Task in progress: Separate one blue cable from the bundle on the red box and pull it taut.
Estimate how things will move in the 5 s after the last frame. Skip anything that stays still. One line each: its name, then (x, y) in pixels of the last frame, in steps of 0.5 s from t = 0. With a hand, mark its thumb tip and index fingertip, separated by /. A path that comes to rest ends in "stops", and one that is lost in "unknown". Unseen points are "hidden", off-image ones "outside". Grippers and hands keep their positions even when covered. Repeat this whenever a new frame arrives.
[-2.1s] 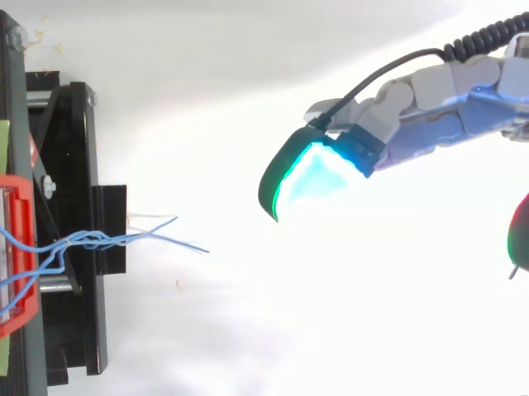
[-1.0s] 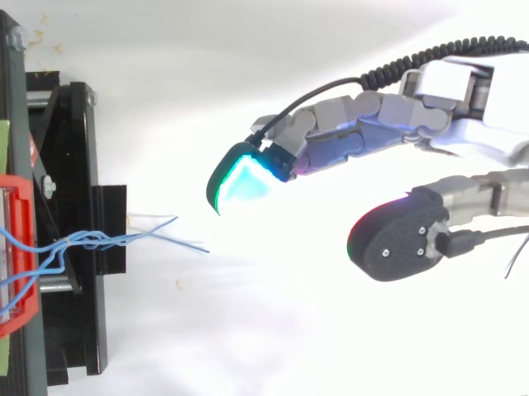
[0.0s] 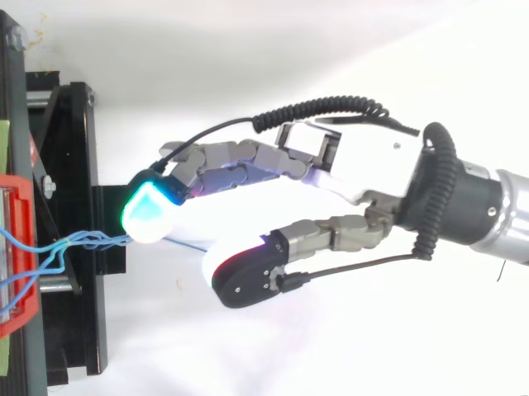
blue cable: (93, 240) (93, 240) (93, 240) (93, 242) (93, 261) (89, 267) (93, 292) (97, 317) (98, 338) (95, 344) (96, 339)
blue cable: (85, 243) (85, 243) (85, 243) (85, 244) (87, 264) (88, 279) (93, 306) (98, 332) (98, 354) (94, 361) (97, 357)
blue cable: (83, 246) (83, 246) (83, 246) (83, 247) (84, 265) (84, 282) (84, 308) (84, 334) (83, 356) (81, 363) (82, 358)
robot hand with glowing fingertips: (206, 278)/(136, 238) (193, 267)/(129, 224) (137, 264)/(84, 219) (111, 270)/(60, 231) (103, 292)/(64, 261) (100, 295)/(70, 275) (106, 328)/(81, 304) (112, 362)/(91, 334) (113, 378)/(98, 359) (109, 370)/(99, 368) (110, 366)/(104, 363)

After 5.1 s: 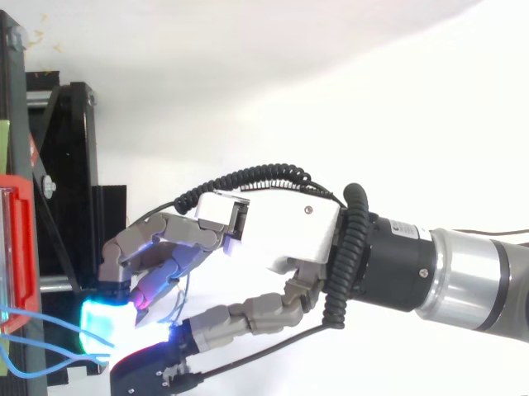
blue cable: (96, 337) (96, 337) (96, 335) (95, 333) (94, 336) (93, 339) (94, 342) (94, 331) (93, 323) (94, 323) (98, 324)
blue cable: (98, 356) (98, 356) (98, 355) (96, 354) (94, 355) (93, 359) (94, 361) (89, 334) (87, 320) stops
blue cable: (83, 357) (83, 356) (83, 355) (82, 355) (80, 356) (80, 360) (81, 361) (79, 331) (79, 318) stops
robot hand with glowing fingertips: (111, 365)/(105, 362) (111, 366)/(110, 362) (111, 364)/(110, 360) (103, 356)/(102, 355) (93, 344)/(93, 354) (93, 348)/(93, 359) (102, 369)/(99, 363) (116, 365)/(110, 358) (122, 362)/(115, 357) stops

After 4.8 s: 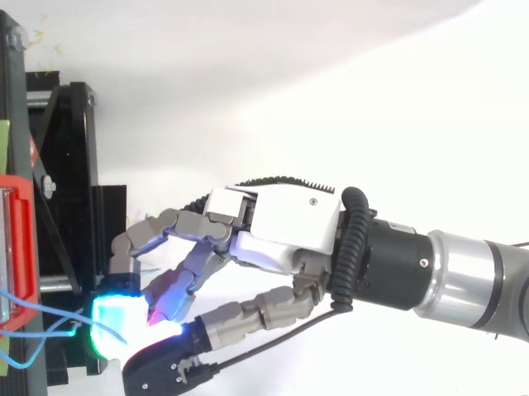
blue cable: (95, 323) (103, 324) (102, 310) (103, 291) (103, 296) stops
blue cable: (79, 312) (81, 324) (88, 311) stops
robot hand with glowing fingertips: (122, 365)/(114, 358) (123, 364)/(114, 356) (155, 352)/(145, 347) (199, 333)/(188, 328) (200, 341)/(188, 335) stops

